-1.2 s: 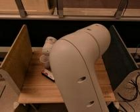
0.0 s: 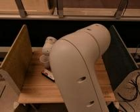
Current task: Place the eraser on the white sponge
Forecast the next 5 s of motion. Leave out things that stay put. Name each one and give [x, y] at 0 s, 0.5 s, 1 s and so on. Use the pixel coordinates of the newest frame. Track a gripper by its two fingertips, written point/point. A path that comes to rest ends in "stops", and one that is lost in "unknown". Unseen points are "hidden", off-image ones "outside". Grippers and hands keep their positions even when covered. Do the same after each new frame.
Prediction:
robot's right gripper: [64, 65]/[64, 53] [64, 65]/[64, 53] [64, 65]/[64, 53] [61, 66]/[66, 54] [63, 68]/[70, 57] [57, 76]/[65, 65] [53, 78]/[59, 66] [52, 79]/[57, 66] [48, 82]/[52, 69] [47, 83]/[51, 70] [47, 82]/[49, 70]

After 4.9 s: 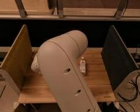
black eraser with white and red label: hidden hidden hidden [47, 75] [48, 72] [54, 70] [54, 71] [56, 76] [60, 77] stops
robot's right gripper: [47, 82]/[50, 70] [48, 80]/[50, 70] [49, 75]/[49, 73] [48, 73]/[48, 73] [51, 71]/[51, 70] [59, 71]/[59, 70] [57, 72]/[57, 71] [57, 75]/[57, 74] [62, 75]/[62, 74] [61, 78]/[63, 71] [60, 81]/[63, 68]

